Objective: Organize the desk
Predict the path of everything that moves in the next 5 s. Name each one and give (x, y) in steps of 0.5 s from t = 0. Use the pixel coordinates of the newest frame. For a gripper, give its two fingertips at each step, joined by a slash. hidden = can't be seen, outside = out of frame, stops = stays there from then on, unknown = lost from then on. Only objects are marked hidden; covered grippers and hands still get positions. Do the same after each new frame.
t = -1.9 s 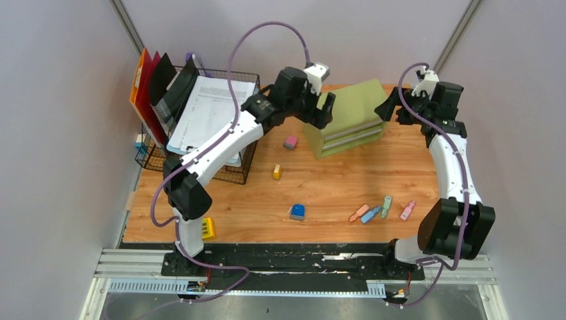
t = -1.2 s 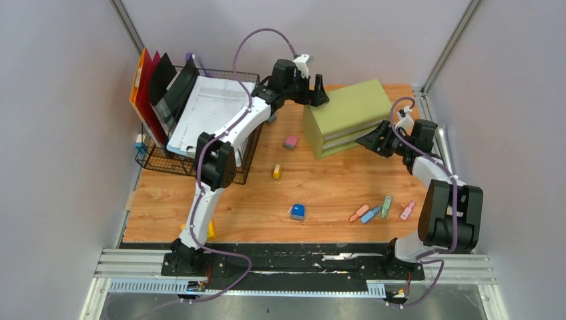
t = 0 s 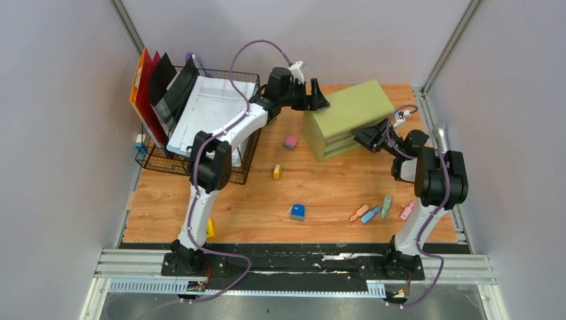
robot's right gripper: (352, 130)/(355, 136) (354, 122)/(353, 127) (355, 117)/(353, 123) (359, 117)/(356, 124) (368, 119)/(367, 125) (373, 114)/(372, 125) (371, 112)/(367, 121) (364, 107)/(361, 114) (365, 108)/(361, 114) (365, 110)/(363, 118) (367, 114)/(368, 122)

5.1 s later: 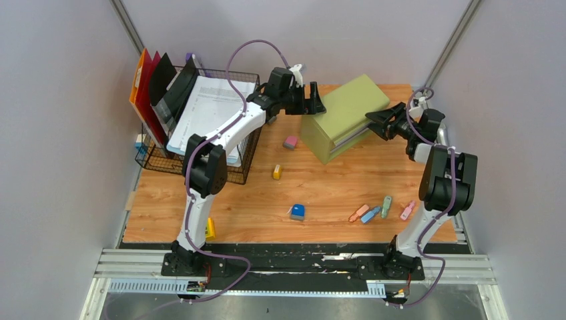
robot's right gripper: (367, 115)/(369, 123) (369, 125)/(369, 126) (367, 125)/(368, 128) (365, 123)/(366, 126) (364, 122)/(365, 124) (366, 123)/(366, 125) (370, 126)/(370, 126) (368, 121)/(369, 129) (364, 121)/(362, 128) (363, 114)/(360, 120) (362, 113)/(359, 119)

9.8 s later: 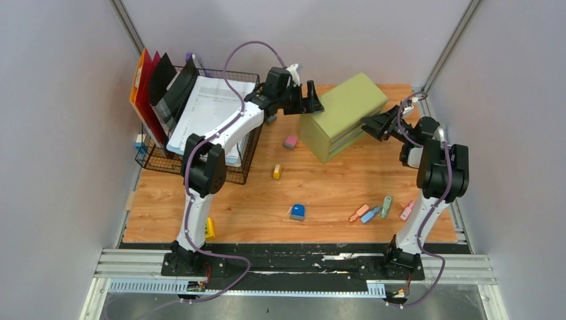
robot's right gripper: (362, 118)/(362, 125) (360, 114)/(357, 120) (357, 110)/(355, 116) (358, 110)/(355, 116) (362, 108)/(362, 108) (359, 108)/(359, 116) (357, 108)/(354, 116) (355, 106)/(351, 113) (357, 105)/(353, 112) (358, 107)/(356, 114) (358, 109)/(359, 118)

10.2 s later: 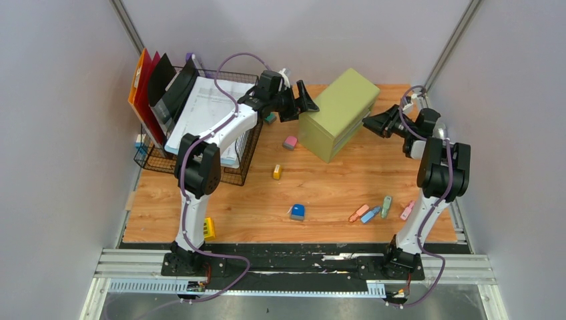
robot's right gripper: (363, 119)/(364, 122) (360, 114)/(360, 122) (356, 109)/(354, 115) (353, 106)/(350, 112) (353, 106)/(350, 112) (355, 107)/(355, 113) (357, 102)/(359, 109) (356, 103)/(355, 110) (354, 103)/(351, 109) stops

